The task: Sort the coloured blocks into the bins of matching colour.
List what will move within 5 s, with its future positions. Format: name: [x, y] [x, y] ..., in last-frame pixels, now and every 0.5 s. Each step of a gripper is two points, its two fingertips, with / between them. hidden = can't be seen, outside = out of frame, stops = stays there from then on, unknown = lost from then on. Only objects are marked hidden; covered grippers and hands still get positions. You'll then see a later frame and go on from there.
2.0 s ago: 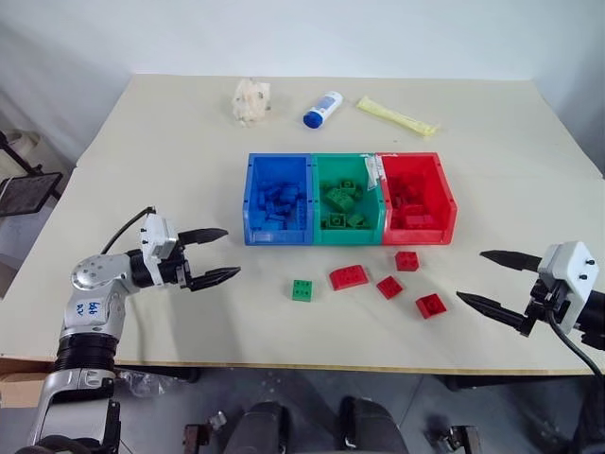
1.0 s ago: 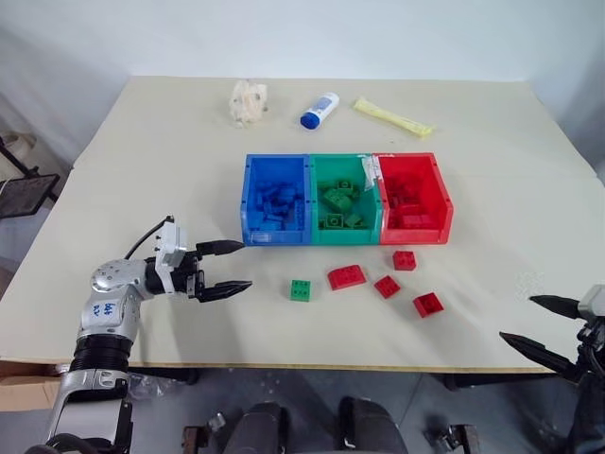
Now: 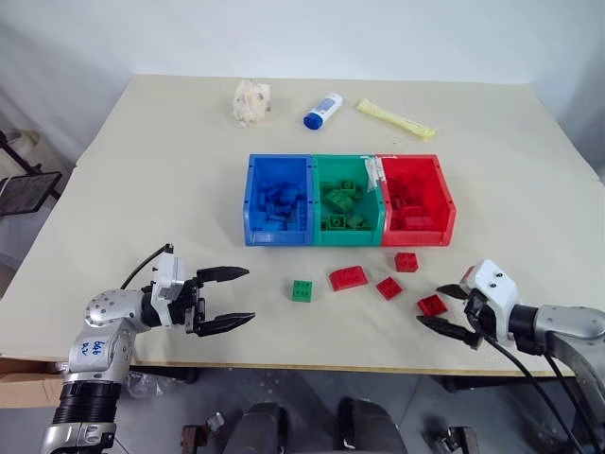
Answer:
red square block: [431, 305] [430, 292] [446, 182] [407, 210] stops
red square block: [389, 288] [389, 288] [389, 288] [389, 288] [389, 288] [389, 288] [389, 288] [392, 291] [399, 268] [423, 189] [407, 192]
left gripper: [250, 271]/[255, 315] [251, 266]/[257, 308] [258, 260]/[264, 304] [258, 255]/[264, 298] [257, 252]/[262, 295] [257, 252]/[263, 295] [257, 257]/[264, 300] [260, 258]/[267, 301] [261, 258]/[268, 301] [263, 257]/[268, 301] [261, 258]/[264, 305]
right gripper: [436, 288]/[416, 317] [438, 287]/[419, 301] [454, 175]/[431, 190] [456, 226]/[428, 256] [484, 259]/[458, 293] [423, 260]/[402, 293] [388, 270]/[372, 303] [387, 276]/[375, 305] [401, 257]/[386, 277] [441, 187]/[418, 207] [464, 231]/[438, 261]

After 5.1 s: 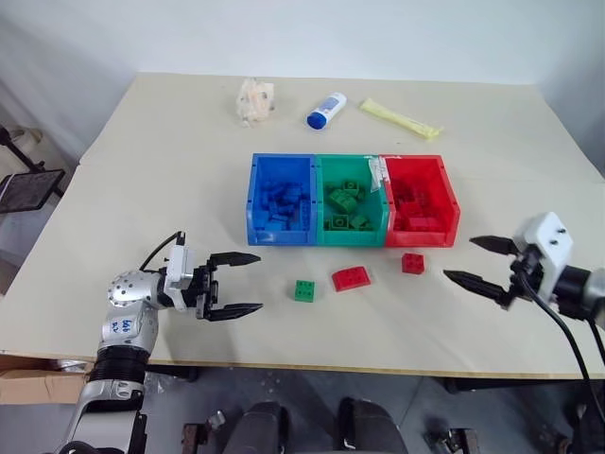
red square block: [412, 263] [412, 263] [412, 263] [415, 264] [406, 205] stops
long red curved block: [349, 277] [349, 277] [349, 277] [349, 277] [349, 277] [349, 277] [349, 277] [349, 277] [348, 277] [347, 269] [365, 240]
left gripper: [261, 258]/[263, 305] [263, 259]/[265, 305] [263, 262]/[265, 308] [263, 265]/[265, 311] [267, 258]/[268, 305] [264, 260]/[266, 305] [263, 260]/[265, 305] [265, 265]/[266, 311] [267, 271]/[269, 318] [266, 274]/[270, 322] [263, 271]/[267, 318]
right gripper: [469, 239]/[442, 271] [488, 261]/[459, 291] [421, 256]/[393, 276] [423, 258]/[401, 270] [445, 172]/[410, 197] [459, 218]/[429, 252] [491, 273]/[473, 315] [428, 263]/[418, 303] [366, 259]/[363, 294] [355, 260]/[351, 281] [382, 242]/[372, 262]

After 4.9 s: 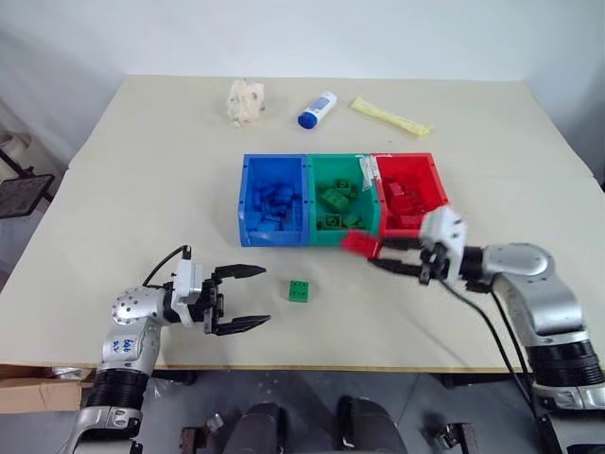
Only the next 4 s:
long red curved block: [361, 244] [382, 226] [402, 208] [419, 193] [420, 193] [427, 194] [431, 195] [424, 193] [421, 192]
green square block: [302, 290] [302, 290] [302, 290] [302, 290] [304, 290] [316, 275] [346, 214] [344, 205] [343, 200]
left gripper: [267, 270]/[270, 317] [249, 276]/[255, 322] [231, 283]/[239, 326] [217, 285]/[228, 327] [290, 276]/[299, 316] [326, 262]/[330, 286] [347, 201]/[356, 225] [313, 187]/[324, 219] [260, 193]/[280, 229]
right gripper: [377, 242]/[368, 260] [400, 242]/[390, 267] [424, 242]/[413, 274] [444, 237]/[432, 276] [431, 244]/[419, 283] [434, 245]/[417, 283] [447, 239]/[423, 276] stops

